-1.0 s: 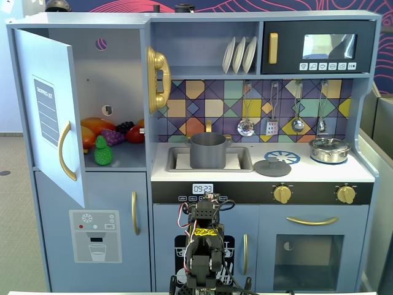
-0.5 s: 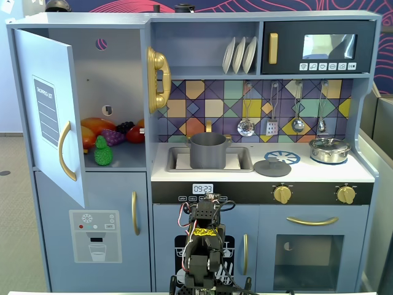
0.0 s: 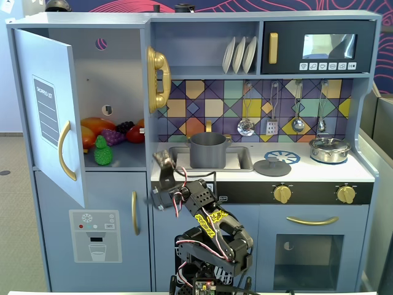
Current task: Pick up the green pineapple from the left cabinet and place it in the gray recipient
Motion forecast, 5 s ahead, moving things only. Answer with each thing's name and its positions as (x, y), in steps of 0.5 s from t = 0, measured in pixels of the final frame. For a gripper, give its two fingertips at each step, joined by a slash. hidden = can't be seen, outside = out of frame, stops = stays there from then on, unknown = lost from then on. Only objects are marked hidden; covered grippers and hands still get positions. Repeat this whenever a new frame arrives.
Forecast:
green toy pineapple: (103, 151) (103, 151) (103, 151) (103, 151) (103, 151) (103, 151) (103, 151) (102, 150) (104, 146) (112, 131) (120, 116)
black robot gripper: (146, 200)/(153, 195) (135, 162)/(147, 158) (116, 165)/(138, 157) (102, 168)/(127, 157) (97, 167)/(122, 156) (96, 164)/(121, 153) (94, 160)/(119, 151) (91, 157)/(113, 150) (89, 151)/(111, 146) (98, 134)/(118, 129) (106, 116)/(125, 112)

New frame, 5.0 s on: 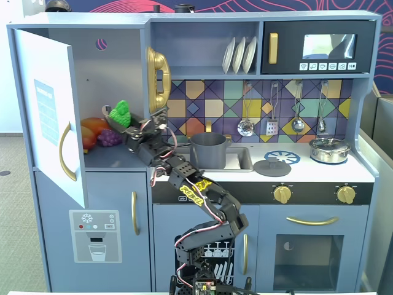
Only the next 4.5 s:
green toy pineapple: (120, 116) (168, 99) (202, 93) hidden hidden hidden hidden hidden hidden hidden
black robot gripper: (106, 116)/(125, 112) (156, 97)/(175, 96) (192, 90)/(210, 92) (202, 122)/(218, 123) (199, 129)/(217, 130) (196, 130)/(218, 130) (198, 141)/(215, 142) (203, 195)/(211, 195) (203, 209)/(209, 209) (201, 213)/(206, 213)

